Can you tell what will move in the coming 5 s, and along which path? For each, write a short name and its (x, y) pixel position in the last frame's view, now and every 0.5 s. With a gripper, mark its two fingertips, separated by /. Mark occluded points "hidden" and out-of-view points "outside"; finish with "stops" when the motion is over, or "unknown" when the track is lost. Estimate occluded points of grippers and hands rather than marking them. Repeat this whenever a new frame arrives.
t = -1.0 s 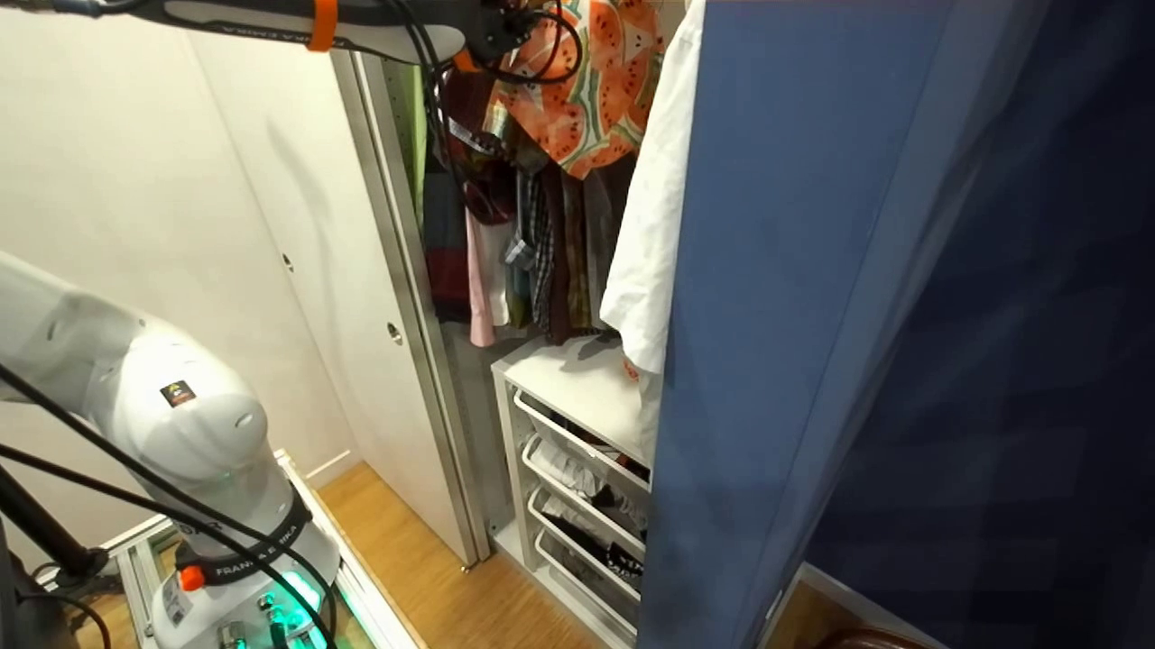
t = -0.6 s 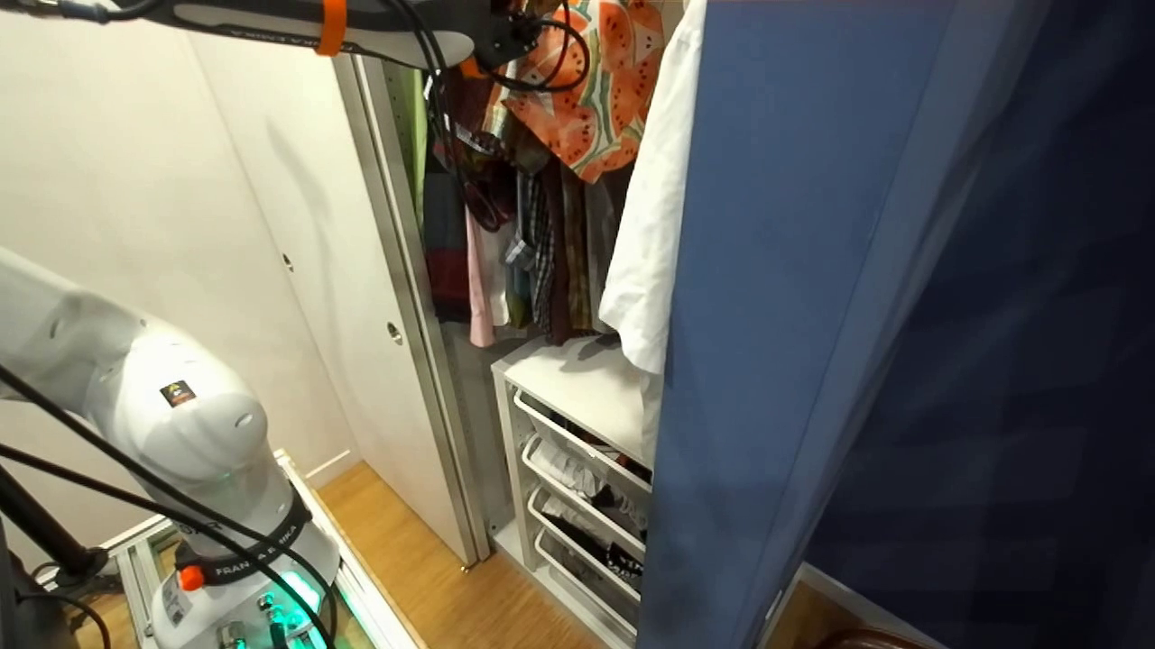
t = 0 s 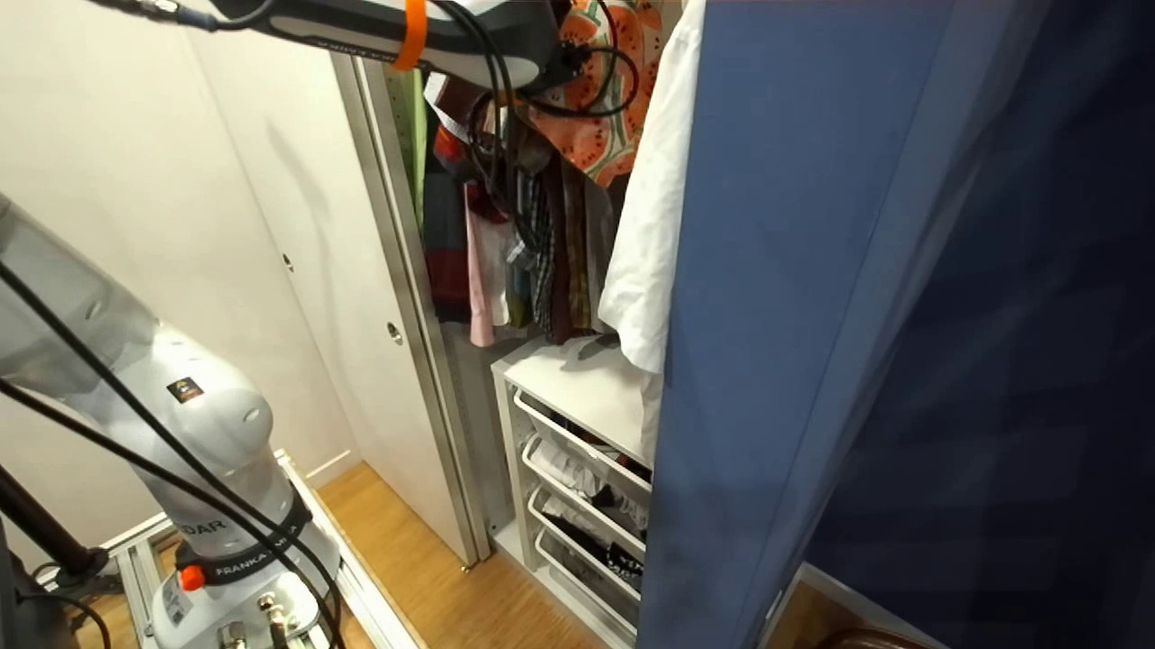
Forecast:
gripper: (614, 25)/(606, 29) outside outside outside outside outside outside outside outside outside outside

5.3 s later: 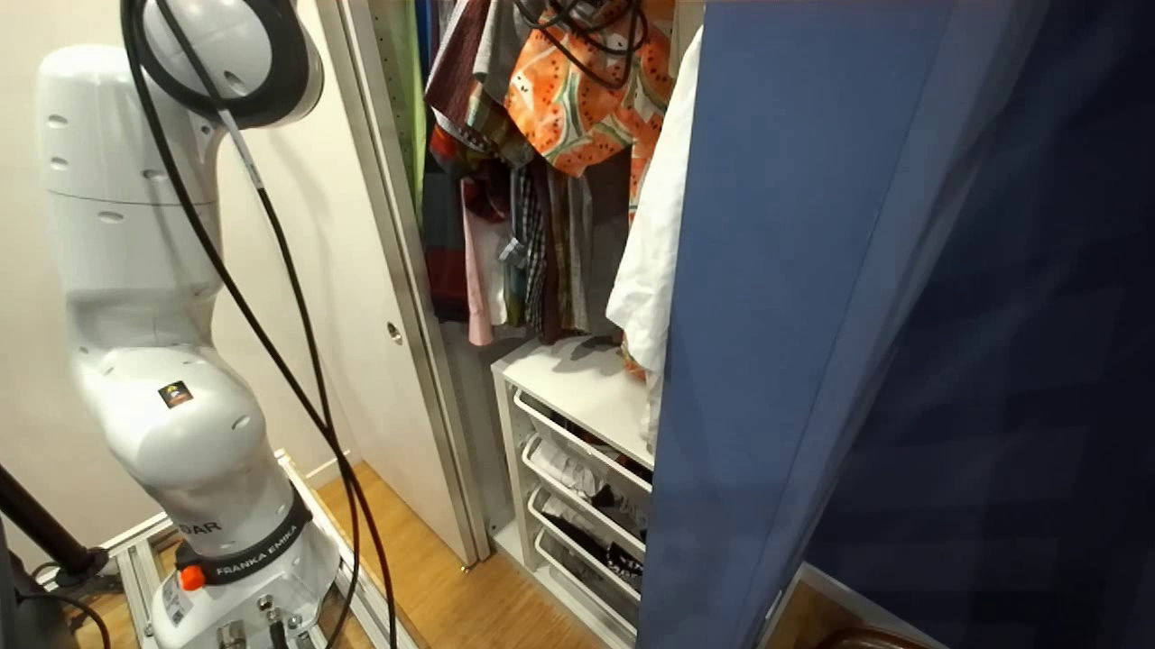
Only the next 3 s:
orange watermelon-print shirt: (612, 115) (612, 115) (622, 116) (643, 123) (647, 126) (645, 127) (635, 125)
white shirt: (671, 240) (671, 239) (668, 235) (654, 224) stops
gripper: outside outside outside outside outside (665, 29)/(648, 63) (609, 208)/(589, 230)

